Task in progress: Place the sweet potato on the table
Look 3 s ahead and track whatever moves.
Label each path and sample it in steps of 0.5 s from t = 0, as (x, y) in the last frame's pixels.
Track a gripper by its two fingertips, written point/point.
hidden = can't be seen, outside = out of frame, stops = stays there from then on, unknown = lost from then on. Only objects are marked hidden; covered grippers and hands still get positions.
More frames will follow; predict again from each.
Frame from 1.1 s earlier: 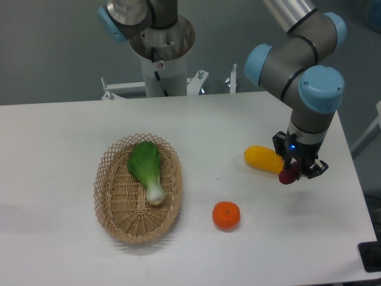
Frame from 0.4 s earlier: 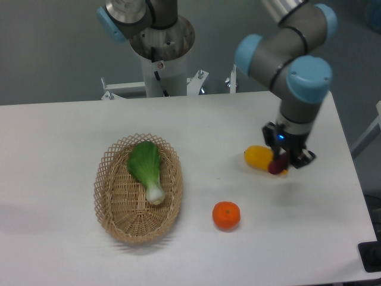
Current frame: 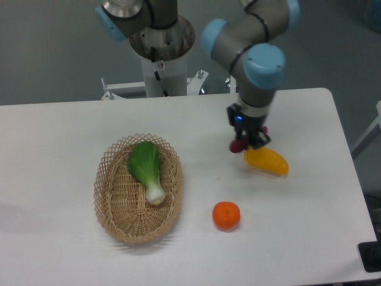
purple sweet potato: (249, 139) (215, 127) (206, 129) (210, 134) stops
gripper: (241, 142)/(240, 141) (211, 129)/(210, 128) (201, 132)/(198, 127) (209, 142)/(194, 119) (230, 157)/(213, 134) (259, 175)/(238, 152) (287, 185)/(262, 162)

